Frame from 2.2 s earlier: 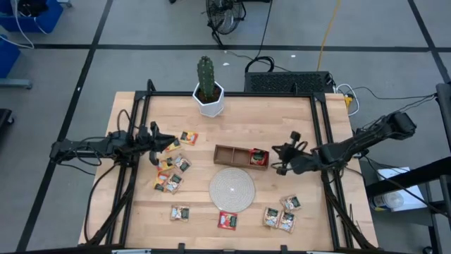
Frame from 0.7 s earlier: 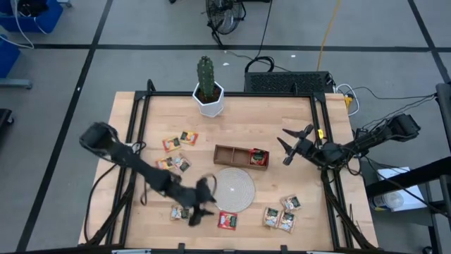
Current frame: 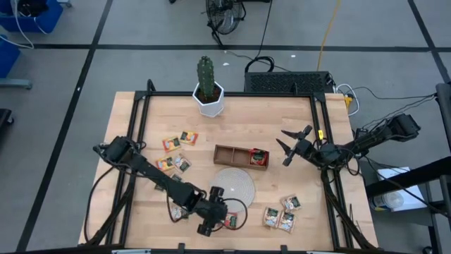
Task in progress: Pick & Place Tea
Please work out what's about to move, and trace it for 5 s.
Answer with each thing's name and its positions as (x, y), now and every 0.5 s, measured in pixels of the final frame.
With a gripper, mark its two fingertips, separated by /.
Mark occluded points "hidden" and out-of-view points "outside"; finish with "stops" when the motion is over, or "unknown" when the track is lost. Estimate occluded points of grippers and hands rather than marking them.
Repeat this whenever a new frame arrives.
red tea bag: (228, 221) (228, 221) (234, 221) (233, 222) (233, 221) (233, 221) (236, 219) stops
robot's left gripper: (225, 210)/(221, 222) (224, 212)/(220, 223) (226, 213)/(222, 225) (228, 210)/(222, 221) (228, 212)/(222, 221) (230, 216)/(224, 225) (230, 211)/(224, 220) (228, 215)/(225, 218) (227, 217)/(227, 217) (224, 219)/(224, 221) (233, 217)/(230, 228)

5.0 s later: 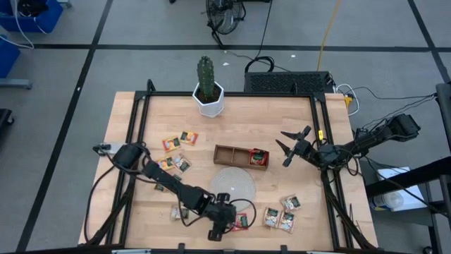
red tea bag: (239, 222) (240, 224) (242, 232) (235, 230) (229, 227) (223, 225) (222, 225) (221, 224) (221, 220) hidden (257, 136)
robot's left gripper: (233, 217)/(230, 228) (236, 221)/(234, 229) (235, 228)/(234, 229) (227, 219)/(227, 220) (226, 219)/(226, 220) (222, 214)/(222, 225) (223, 218)/(222, 227) (222, 221)/(222, 221) (234, 200)/(234, 200) (255, 153)/(255, 153) (264, 119)/(264, 119)
robot's right gripper: (277, 139)/(281, 133) (277, 139)/(281, 133) (277, 139)/(281, 133) (277, 139)/(281, 133) (277, 140)/(281, 133) (277, 140)/(281, 133) (276, 140)/(281, 133) (276, 140)/(281, 133) (276, 140)/(281, 133) (273, 148)/(276, 141) (276, 139)/(280, 132)

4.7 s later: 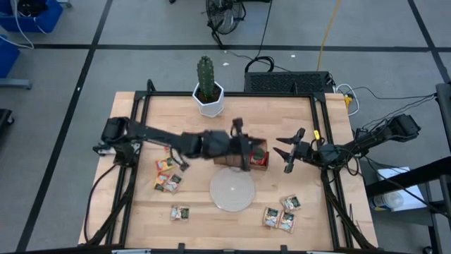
red tea bag: (254, 147) (259, 129) (260, 123) (260, 122) (259, 121) (259, 120) (259, 123) (265, 140) (268, 150) hidden hidden
robot's left gripper: (265, 138)/(265, 138) (262, 114)/(262, 114) (262, 114)/(262, 114) (261, 114)/(261, 114) (260, 110)/(260, 110) (261, 111)/(261, 111) (261, 115)/(261, 116) (250, 113)/(251, 116) (238, 123)/(239, 127) (233, 126)/(233, 129) (232, 127)/(233, 130)
robot's right gripper: (274, 147)/(276, 140) (275, 138)/(278, 130) (258, 138)/(261, 130) (258, 130)/(262, 122) (259, 127)/(263, 120) (260, 125)/(263, 121) (261, 125)/(261, 125) (260, 137)/(260, 137) (266, 155)/(266, 155) (270, 157)/(270, 157) (269, 159)/(269, 159)

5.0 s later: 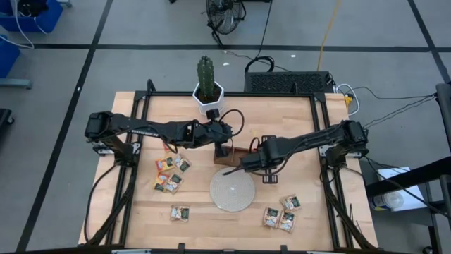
robot's right gripper: (269, 159)/(269, 159) (270, 160)/(270, 160) (277, 158)/(277, 158) (265, 156)/(265, 156) (253, 156)/(253, 156) (258, 158)/(258, 158) (260, 159)/(260, 159) (260, 159)/(261, 156) (260, 153)/(262, 146) (254, 156)/(255, 149) (253, 153)/(253, 151)

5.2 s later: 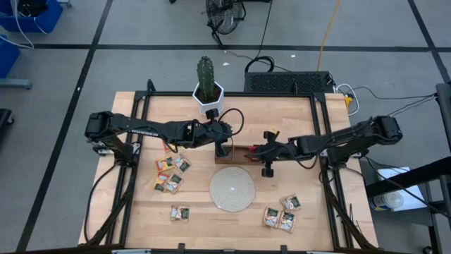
robot's left gripper: (232, 126)/(233, 129) (232, 126)/(233, 129) (232, 126)/(233, 129) (234, 126)/(234, 129) (234, 126)/(234, 129) (234, 126)/(234, 129) (234, 126)/(234, 129) (233, 126)/(234, 129) (231, 129)/(232, 132) (235, 136)/(235, 139) (236, 137)/(237, 140)
robot's right gripper: (252, 154)/(252, 154) (253, 154)/(253, 154) (259, 151)/(259, 151) (259, 150)/(259, 150) (255, 151)/(255, 151) (255, 158)/(255, 158) (256, 158)/(257, 155) (256, 159)/(257, 153) (260, 158)/(261, 152) (263, 163)/(263, 156) (271, 183)/(271, 171)

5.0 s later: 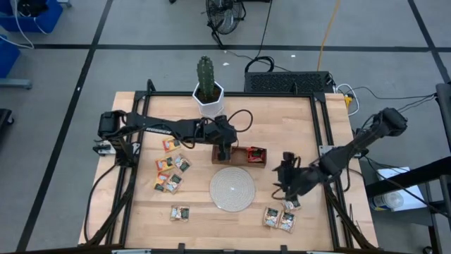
beige tea bag: (290, 203) (290, 203) (290, 203) (287, 202) (274, 198) (273, 198) (273, 198) hidden hidden hidden (259, 167)
robot's right gripper: (271, 183)/(271, 171) (290, 206)/(294, 197) (291, 221)/(295, 214) (291, 209)/(295, 203) (277, 188)/(280, 182) (272, 183)/(274, 176) (274, 193)/(275, 184) (275, 203)/(275, 192) (280, 200)/(281, 190) (281, 193)/(281, 193) (258, 166)/(258, 166)

